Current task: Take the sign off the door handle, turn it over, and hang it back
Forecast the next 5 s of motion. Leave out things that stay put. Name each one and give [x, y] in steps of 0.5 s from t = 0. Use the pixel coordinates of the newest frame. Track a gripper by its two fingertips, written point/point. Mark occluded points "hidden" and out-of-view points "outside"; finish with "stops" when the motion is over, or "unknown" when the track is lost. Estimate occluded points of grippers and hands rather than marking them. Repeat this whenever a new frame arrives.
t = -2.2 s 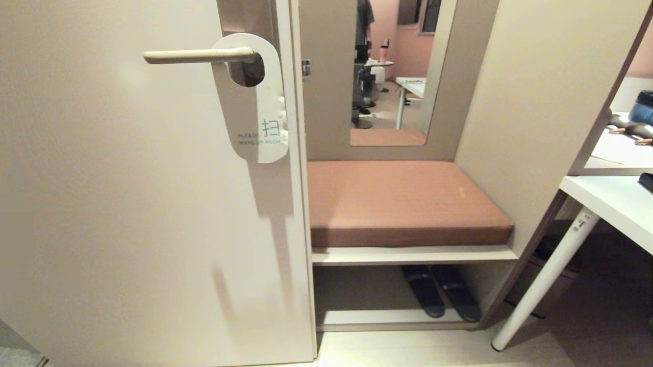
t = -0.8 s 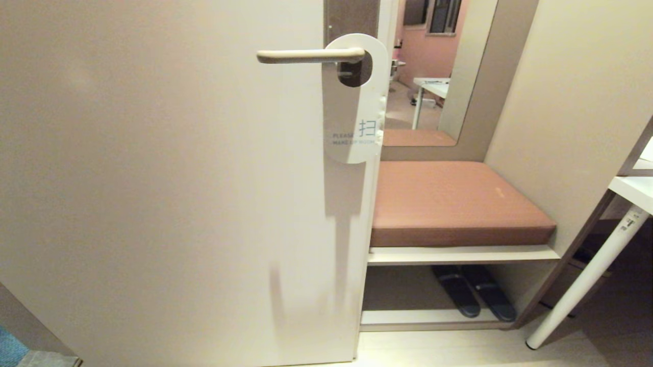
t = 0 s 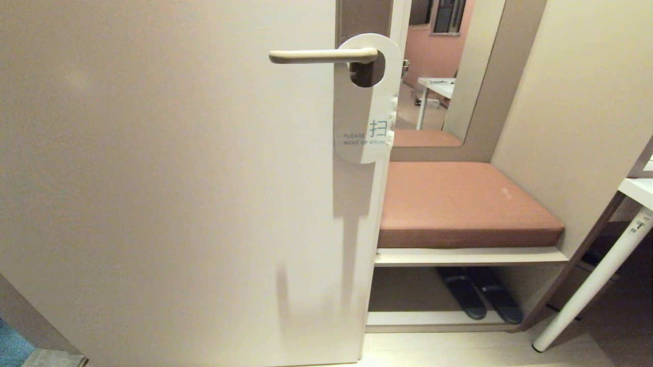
robot's right gripper: outside outside outside outside outside outside [569, 141]/[569, 140] [471, 140]/[470, 139] [419, 131]/[419, 131] [412, 146]/[412, 132] [408, 144]/[409, 120]

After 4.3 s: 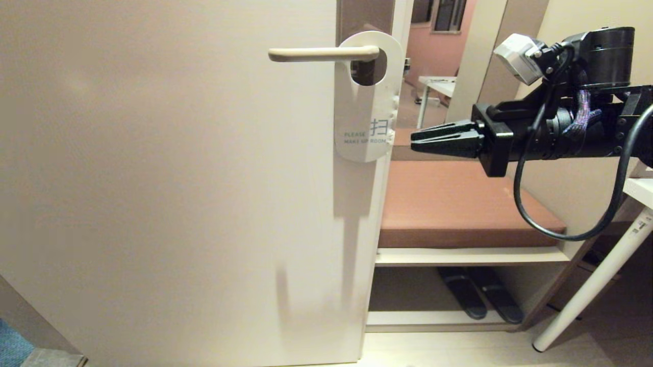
robot's right gripper: [413, 141]/[413, 133] [410, 146]/[411, 124] [402, 145]/[403, 121] [401, 148]/[397, 123] [403, 151]/[396, 127] [399, 150]/[392, 125] [395, 150]/[385, 124] [388, 147]/[379, 119] [383, 145]/[375, 116] [380, 141]/[374, 114] [370, 143]/[365, 114]

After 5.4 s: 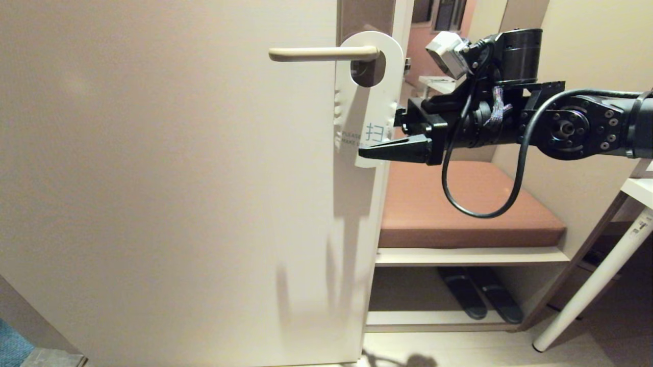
white door hanger sign: [367, 99] [367, 99] [367, 99] [367, 98] [367, 98] [367, 98] [367, 98] [364, 99] [361, 91] [361, 88] [347, 86]
robot's right gripper: [358, 147]/[354, 117] [352, 147]/[348, 115] [346, 145]/[342, 113] [341, 144]/[342, 115] [338, 122]/[342, 103] [336, 122]/[343, 104] [336, 121]/[344, 104] [340, 116]/[342, 111] [343, 111]/[344, 111] [343, 109]/[344, 108] [324, 107]/[324, 106]

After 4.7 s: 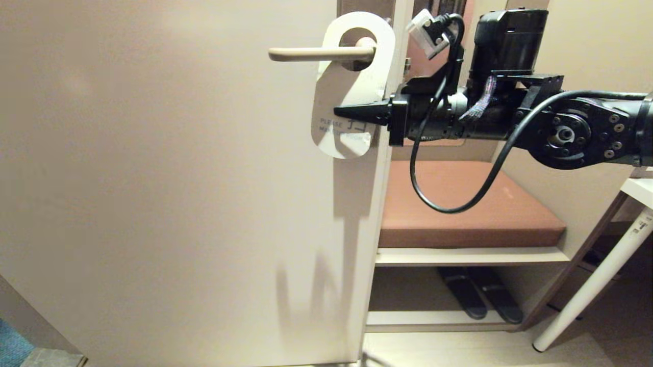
white door hanger sign: [354, 86] [342, 86] [336, 87] [324, 85] [318, 84] [300, 84] [281, 89] [285, 92] [290, 90] [293, 87] [296, 84]
robot's right gripper: [334, 106]/[334, 106] [319, 109]/[320, 109] [323, 108]/[324, 107] [310, 105]/[311, 104] [306, 104]/[307, 104] [275, 105]/[277, 105] [253, 110]/[255, 110] [258, 116]/[260, 116] [274, 110]/[276, 110] [287, 102]/[289, 102] [281, 104]/[282, 103]

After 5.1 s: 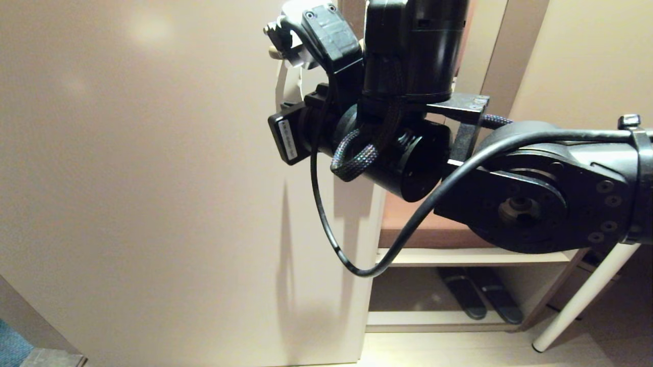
white door hanger sign: [296, 83] [282, 90] [276, 108] [331, 156] [421, 198] [523, 231] [626, 264] [652, 312] [652, 352] [652, 366] [652, 366]
robot's right gripper: [278, 101]/[280, 100] [276, 107]/[278, 106] [275, 133]/[277, 132] [321, 174]/[322, 173] [434, 202]/[436, 201] [567, 200]/[568, 200] outside outside outside outside outside

